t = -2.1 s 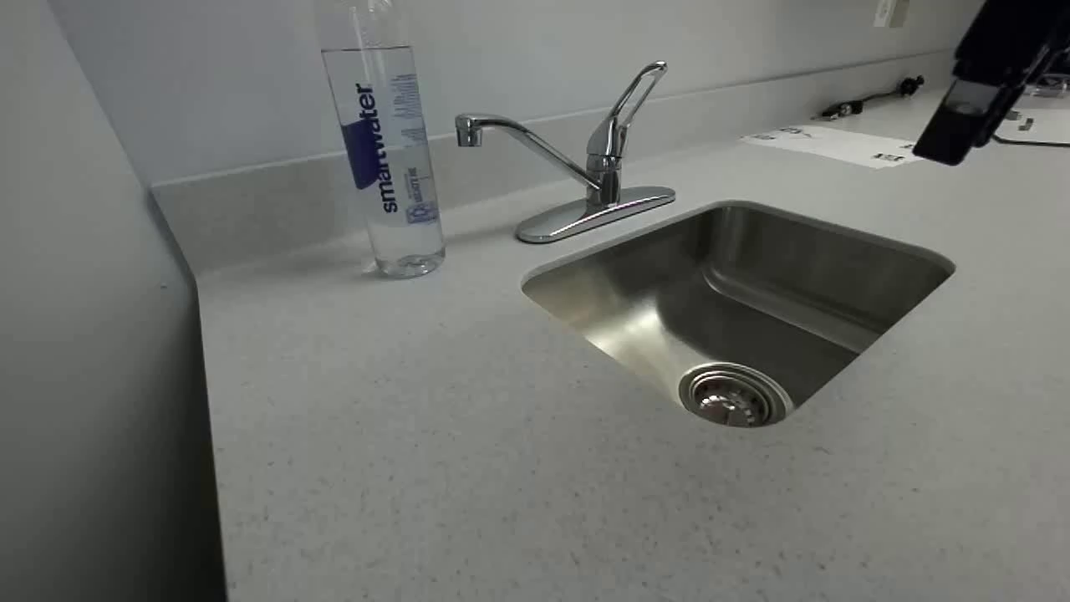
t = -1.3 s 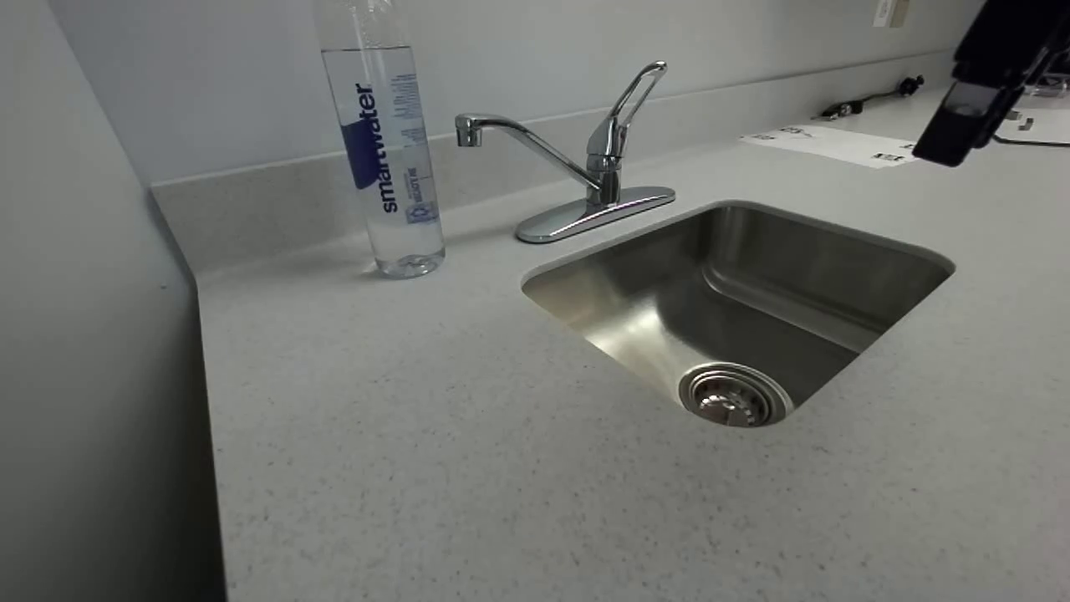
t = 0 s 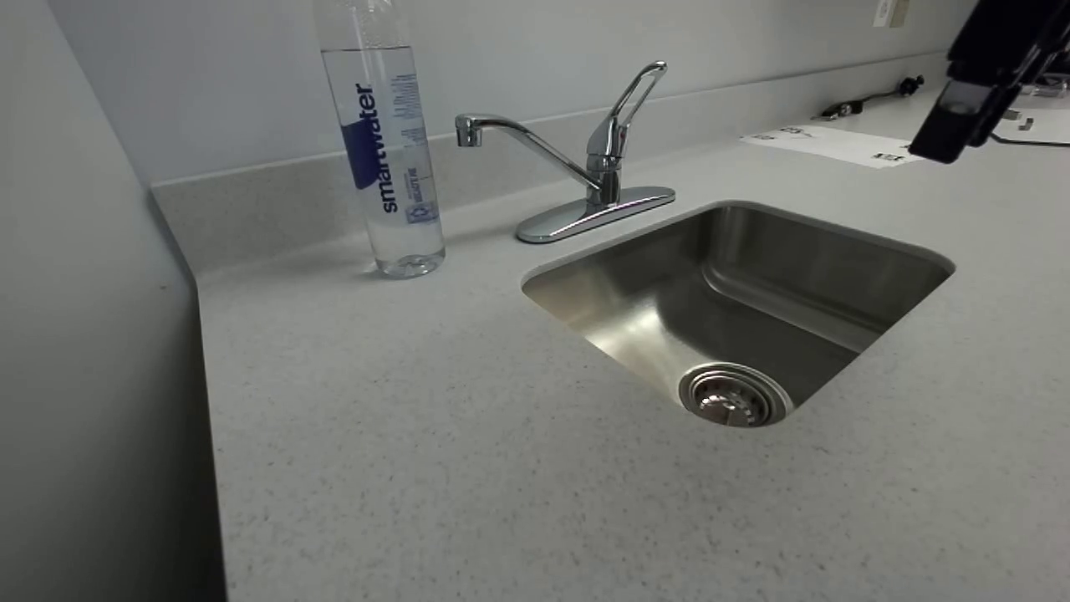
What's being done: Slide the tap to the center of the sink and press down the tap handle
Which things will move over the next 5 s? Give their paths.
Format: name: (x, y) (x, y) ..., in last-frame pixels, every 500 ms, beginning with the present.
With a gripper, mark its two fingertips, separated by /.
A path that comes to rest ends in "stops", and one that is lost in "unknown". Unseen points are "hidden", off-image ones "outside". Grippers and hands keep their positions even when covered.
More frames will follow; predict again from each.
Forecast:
gripper: (962, 142)/(933, 157) (907, 128)/(871, 137) (793, 119)/(754, 126) (745, 118)/(703, 124) (745, 118)/(703, 125) (726, 112)/(679, 115) (666, 117)/(611, 116) (599, 108)/(536, 100) (599, 112)/(536, 104) (599, 113)/(536, 105) (582, 105)/(518, 94)

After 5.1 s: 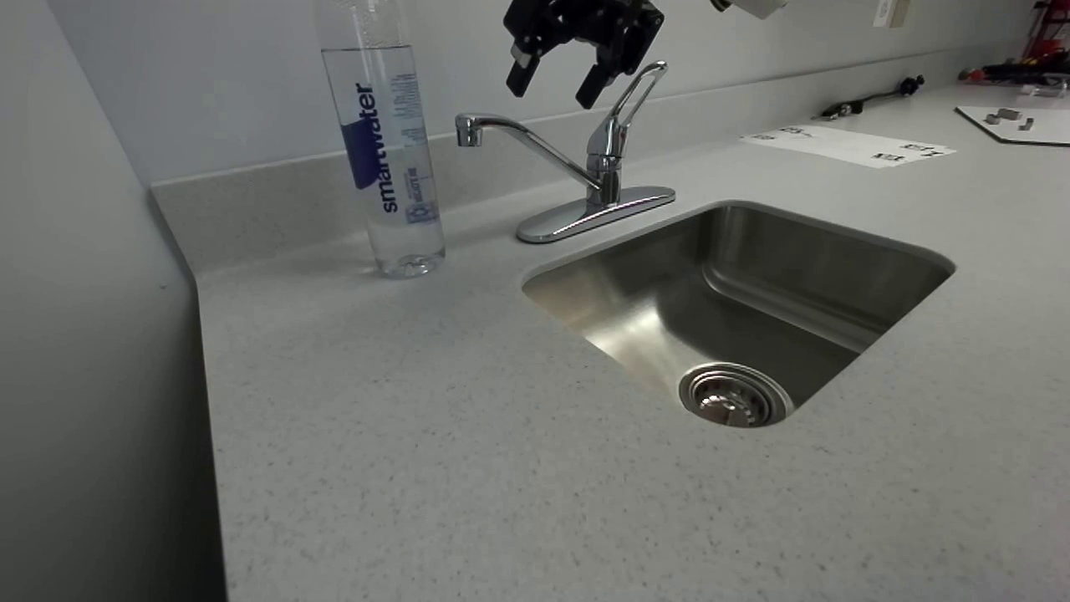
chrome tap spout: (527, 144) (527, 144) (527, 144) (528, 144) (534, 146) (540, 147) (546, 148) (560, 151) (590, 155) (612, 157) (618, 156)
gripper: (578, 105)/(514, 93) (550, 124)/(485, 114) (535, 129)/(468, 117) (542, 138)/(473, 120) (548, 141)/(478, 121) (562, 143)/(492, 124) (575, 144)/(504, 125) (586, 143)/(516, 125) (636, 143)/(567, 129) (672, 139)/(605, 128) (727, 148)/(664, 145)

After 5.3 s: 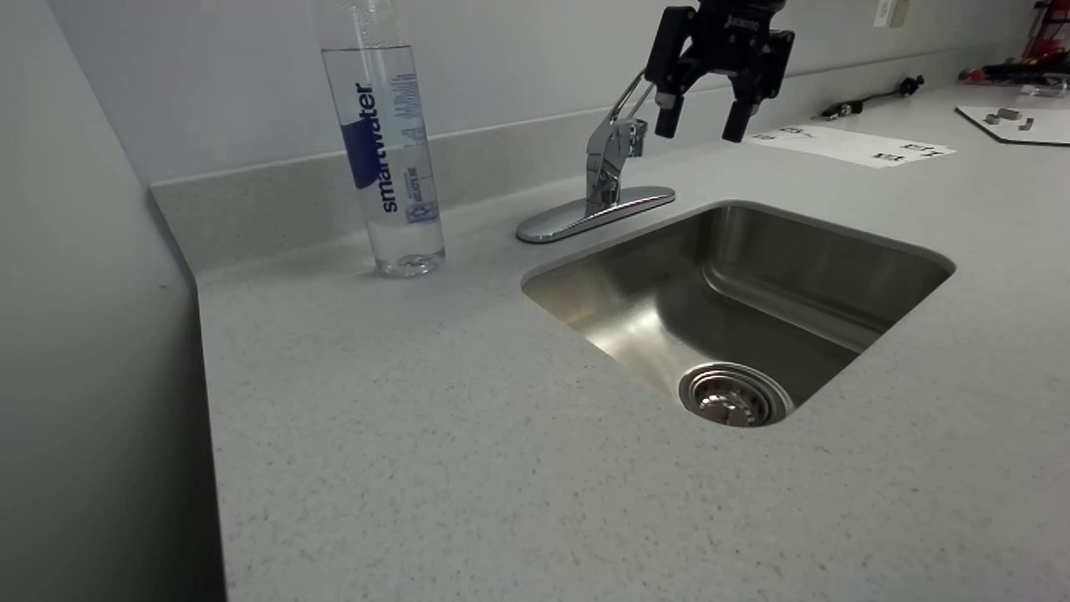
chrome tap spout: (622, 155) (622, 155) (622, 155) (631, 152) (642, 149) (665, 145) (687, 140) (699, 137) (709, 135) stops
gripper: (730, 143)/(668, 140) (685, 119)/(620, 109) (643, 140)/(574, 128) (665, 164)/(599, 159) (687, 154)/(623, 150) (730, 148)/(664, 146) (741, 147)/(674, 145) (755, 144)/(689, 142) (765, 139)/(700, 138) (731, 101)/(667, 92) (674, 54)/(610, 34)

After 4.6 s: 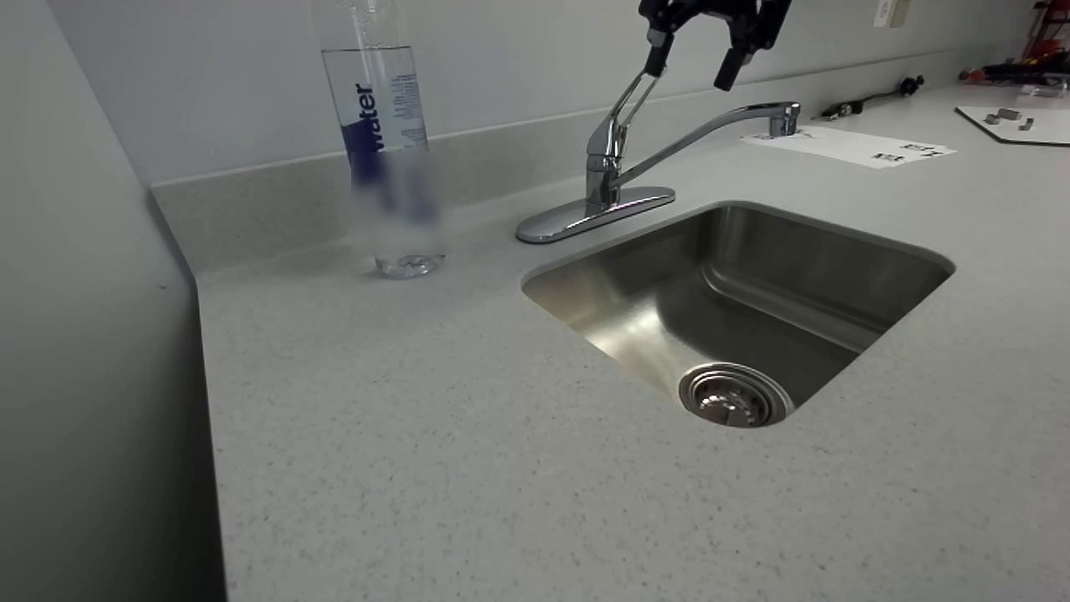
gripper: (719, 90)/(655, 78) (662, 51)/(599, 30) (626, 73)/(563, 52) (635, 86)/(572, 68) (656, 102)/(591, 88) (661, 114)/(596, 101) (660, 112)/(595, 97) (660, 106)/(598, 91) (653, 89)/(594, 75) (636, 73)/(573, 50) (644, 11)/outside

